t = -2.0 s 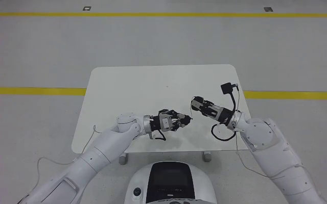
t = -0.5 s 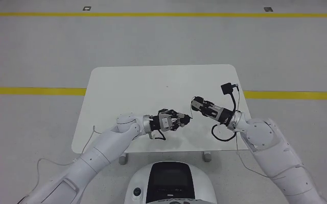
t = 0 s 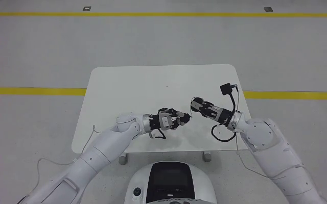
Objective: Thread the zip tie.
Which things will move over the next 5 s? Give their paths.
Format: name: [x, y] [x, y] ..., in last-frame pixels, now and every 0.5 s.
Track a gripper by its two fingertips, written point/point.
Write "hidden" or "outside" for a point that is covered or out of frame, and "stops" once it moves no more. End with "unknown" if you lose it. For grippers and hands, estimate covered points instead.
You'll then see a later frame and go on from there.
black zip tie: [191, 107] [189, 106] [191, 106] [190, 106] [189, 105] [188, 103] [187, 100] [190, 102] [187, 96] stops
black zip tie: [183, 118] [180, 115] [180, 116] [179, 116] [179, 115] [178, 114] [177, 113] [178, 114] [177, 109] stops
robot's left gripper: [190, 117]/[190, 116] [187, 114]/[187, 113] [187, 115]/[187, 114] [187, 115]/[187, 114] [186, 113]/[186, 113] [185, 112]/[185, 111] [184, 111]/[184, 111] [185, 112]/[185, 111] [184, 107]/[184, 107] [182, 105]/[182, 105] [180, 102]/[179, 102]
robot's right gripper: [190, 103]/[190, 103] [190, 104]/[190, 103] [191, 102]/[191, 102] [189, 105]/[190, 105] [191, 104]/[191, 104] [193, 104]/[193, 104] [193, 104]/[194, 104] [194, 103]/[194, 103] [194, 106]/[200, 103] [212, 104]/[199, 110] [219, 100]/[197, 111]

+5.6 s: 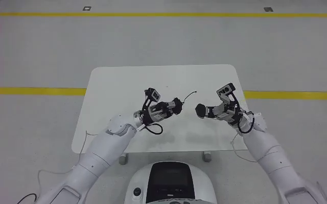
black zip tie: [189, 95] [192, 97] [194, 100] [195, 100] [194, 98] [193, 96] [196, 96] [190, 97] [196, 98] [197, 100] [196, 101]
black zip tie: [176, 107] [178, 108] [181, 108] [182, 108] stops
robot's left gripper: [182, 103]/[182, 103] [187, 107]/[187, 107] [188, 106]/[188, 106] stops
robot's right gripper: [222, 94]/[195, 110] [219, 93]/[191, 112] [217, 93]/[188, 114] [218, 95]/[187, 115] [212, 96]/[189, 111] [203, 99]/[189, 109] [198, 101]/[189, 108] [193, 103]/[191, 105] [192, 105]/[192, 105] stops

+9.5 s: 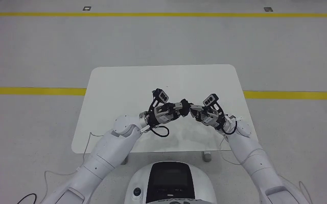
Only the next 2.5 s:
robot's left gripper: [189, 105]/[189, 104] [189, 105]/[189, 104] [189, 105]/[189, 104] [188, 102]/[187, 102] [182, 102]/[182, 102] [183, 103]/[183, 103]
robot's right gripper: [189, 106]/[189, 106] [189, 106]/[189, 106] [208, 93]/[190, 107] [214, 91]/[192, 107] [232, 87]/[205, 100] [232, 87]/[206, 100]

